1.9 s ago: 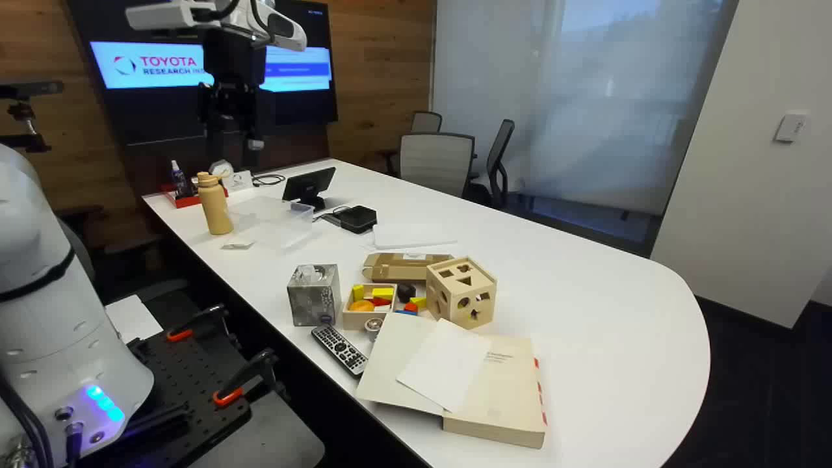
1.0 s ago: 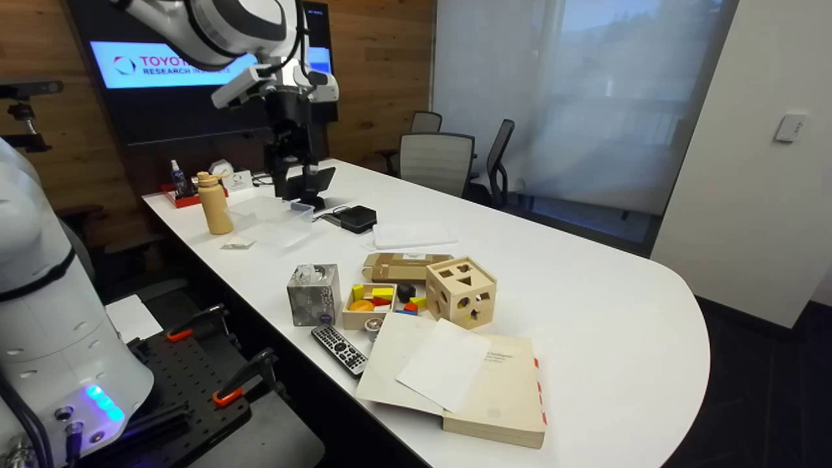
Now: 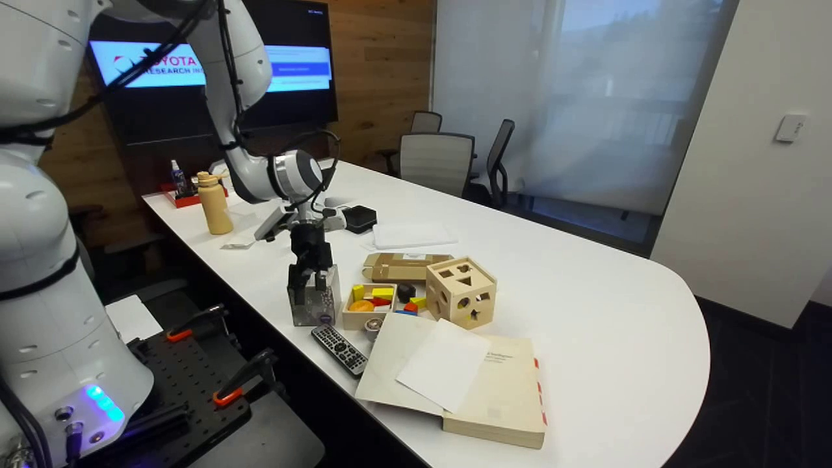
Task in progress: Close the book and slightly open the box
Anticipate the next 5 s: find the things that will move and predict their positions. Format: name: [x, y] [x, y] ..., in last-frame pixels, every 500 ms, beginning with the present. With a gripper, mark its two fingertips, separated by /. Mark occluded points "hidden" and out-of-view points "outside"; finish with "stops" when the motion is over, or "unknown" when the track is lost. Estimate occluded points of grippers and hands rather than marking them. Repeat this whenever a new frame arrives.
thick blue-covered book: [454, 380] [454, 380] [454, 380] [454, 378] [455, 374] [469, 367] [488, 379] [493, 389] stops
white sheet of paper: [445, 364] [445, 364] [445, 364] [446, 363] [449, 360] [458, 358] [472, 360] [486, 375] [523, 395] stops
gripper: [321, 292]/[301, 304] [368, 325]/[345, 342] [400, 323]/[376, 342] [407, 320]/[384, 340] [419, 310]/[396, 330] [440, 292]/[417, 313] [479, 304]/[452, 323] [473, 364]/[446, 371] [476, 394]/[451, 393] [492, 378]/[466, 376] [469, 300]/[443, 302]

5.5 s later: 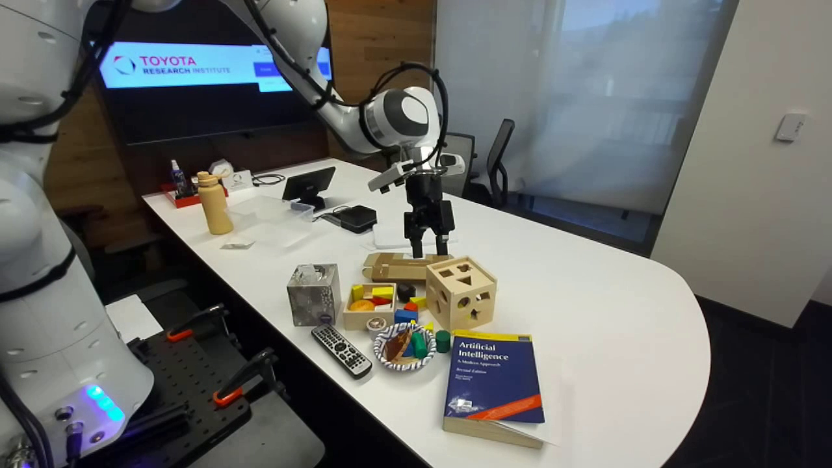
gripper: [443, 255]/[420, 258] [428, 287]/[406, 283] [432, 290]/[410, 284] [455, 288]/[433, 283] [476, 289]/[454, 284] [486, 280]/[465, 274] [487, 283]/[466, 277] [491, 282]/[470, 277] [494, 289]/[473, 282] [499, 293]/[478, 286] [502, 297]/[482, 289]

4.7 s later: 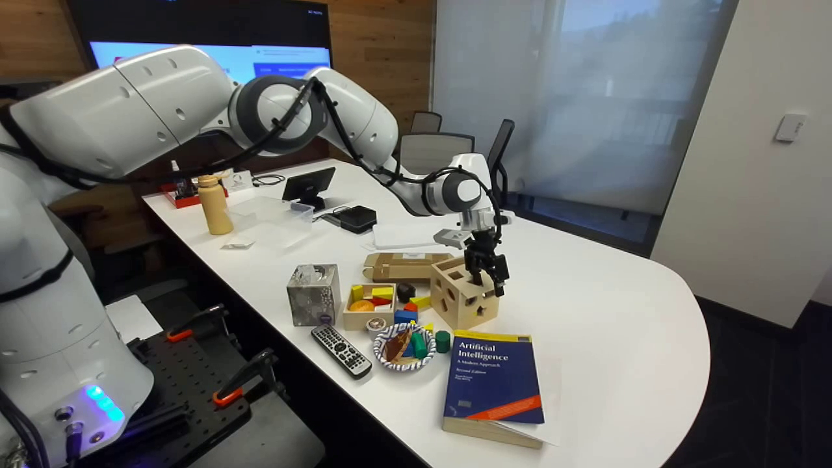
wooden lid with shape cutouts: [469, 277] [474, 280] [477, 281] [478, 281] [480, 281] [480, 281] [480, 281] [481, 282] [484, 285] [490, 290] [494, 293]
gripper: [500, 294]/[479, 287] [504, 299]/[484, 290] [505, 301]/[485, 291] [507, 295]/[487, 285] [509, 284]/[490, 274] [499, 283]/[480, 272] [497, 287]/[478, 275] [498, 288]/[479, 276] [503, 293]/[484, 280] [506, 295]/[487, 283] [510, 297]/[492, 286]

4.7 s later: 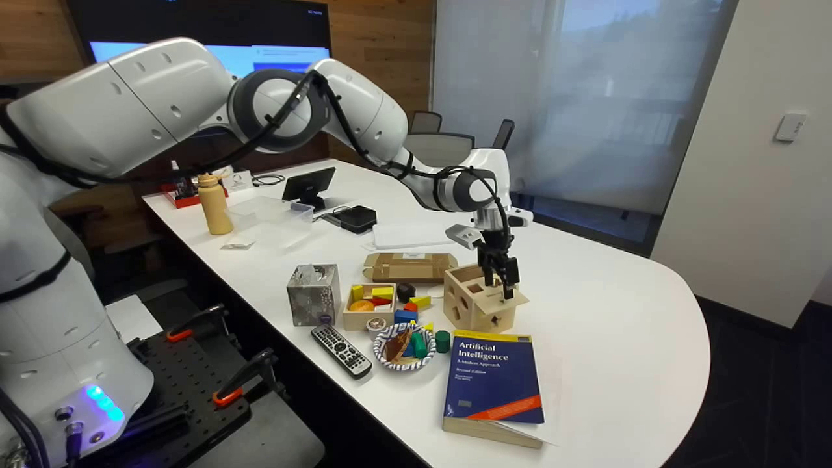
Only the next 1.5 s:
gripper: [509, 297]/[490, 285] [510, 296]/[492, 286] [513, 289]/[495, 280] [526, 258]/[503, 250]

